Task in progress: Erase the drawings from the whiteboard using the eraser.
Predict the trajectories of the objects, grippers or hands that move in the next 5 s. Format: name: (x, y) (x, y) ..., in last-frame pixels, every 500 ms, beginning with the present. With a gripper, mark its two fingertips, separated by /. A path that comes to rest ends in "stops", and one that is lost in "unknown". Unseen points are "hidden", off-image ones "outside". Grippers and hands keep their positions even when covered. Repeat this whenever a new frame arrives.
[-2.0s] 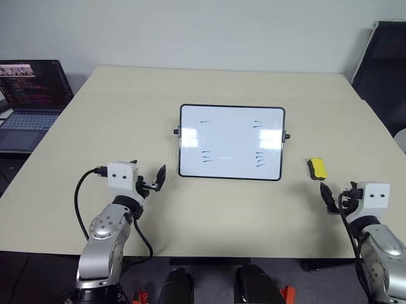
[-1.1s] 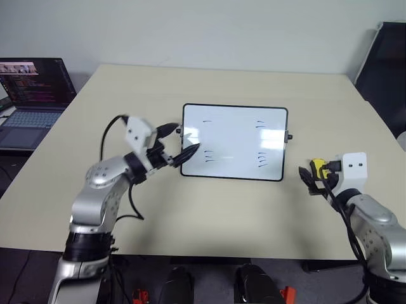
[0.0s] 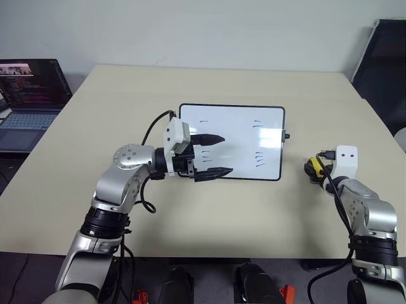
yellow and black eraser: (317, 168) (315, 165) (294, 150) (268, 126) (264, 120) (265, 126) (265, 129) (266, 142) (273, 161) (270, 171) (264, 166)
left gripper: (225, 139)/(233, 169) (220, 139)/(230, 167) (210, 126)/(228, 148) (202, 122)/(221, 144) (200, 124)/(219, 145) (201, 125)/(219, 146) (202, 127)/(220, 148) (192, 137)/(210, 157) (181, 151)/(198, 171) (188, 157)/(202, 181) (199, 162)/(211, 187)
right gripper: (304, 165)/(330, 164) (305, 160)/(321, 159) (282, 145)/(300, 144) (256, 124)/(272, 121) (255, 120)/(270, 116) (256, 126)/(270, 121) (256, 130)/(271, 124) (255, 141)/(270, 136) (258, 158)/(274, 154) (254, 169)/(270, 163) (252, 167)/(264, 158)

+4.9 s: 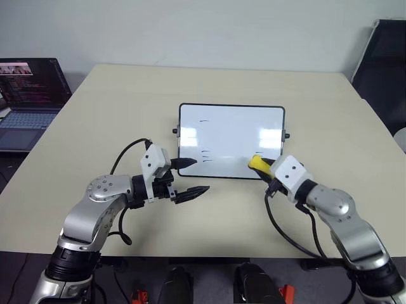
yellow and black eraser: (263, 167) (268, 165) (271, 155) (270, 152) (269, 150) (268, 160) (273, 157) (271, 163) (255, 156) (254, 152) (240, 137)
left gripper: (197, 161)/(210, 187) (205, 162)/(216, 189) (200, 170)/(211, 196) (199, 171)/(210, 198) (198, 173)/(209, 199) (198, 174)/(209, 199) (198, 174)/(209, 200) (197, 173)/(208, 199) (164, 143)/(185, 161) (143, 133)/(169, 146) (141, 123)/(168, 136)
right gripper: (249, 167)/(262, 158) (259, 168)/(270, 158) (263, 158)/(273, 148) (262, 156)/(271, 146) (262, 154)/(269, 143) (261, 165)/(268, 153) (266, 163)/(274, 151) (264, 169)/(271, 156) (241, 156)/(255, 148) (239, 149)/(255, 145) (226, 136)/(242, 130)

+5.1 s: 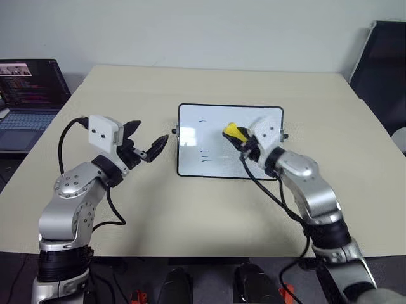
yellow and black eraser: (236, 134) (209, 125) (207, 116) (214, 117) (228, 132) (238, 164) (232, 173) (231, 173) (215, 157) (213, 153) (216, 168)
left gripper: (141, 121)/(168, 134) (143, 125)/(169, 139) (146, 126)/(171, 141) (148, 129)/(172, 143) (143, 146)/(166, 160) (149, 155)/(170, 172) (152, 163)/(172, 181) (156, 168)/(174, 188) (160, 165)/(178, 186) (164, 154)/(181, 175) (164, 160)/(181, 179)
right gripper: (223, 133)/(238, 127) (199, 127)/(213, 119) (199, 118)/(212, 110) (206, 121)/(218, 112) (213, 132)/(228, 125) (223, 163)/(237, 156) (217, 174)/(230, 165) (219, 175)/(229, 164) (207, 161)/(214, 149) (207, 160)/(208, 147) (210, 175)/(211, 161)

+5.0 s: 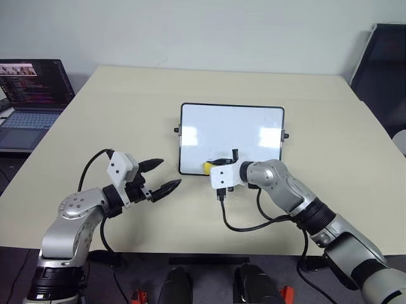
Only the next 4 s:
yellow and black eraser: (216, 168) (220, 162) (236, 137) (274, 139) (297, 154) (320, 170) (320, 172) stops
left gripper: (164, 160)/(181, 179) (166, 160)/(184, 179) (171, 157)/(188, 177) (196, 150)/(209, 174) (235, 153)/(241, 181) (275, 157)/(273, 189) (267, 158)/(268, 189) (190, 135)/(212, 151) (136, 156)/(166, 160)
right gripper: (210, 175)/(211, 161) (213, 168)/(213, 155) (229, 142)/(230, 130) (265, 140)/(279, 132) (286, 152)/(303, 148) (308, 164)/(327, 163) (302, 167)/(332, 165) (289, 168)/(324, 170) (299, 182)/(331, 184)

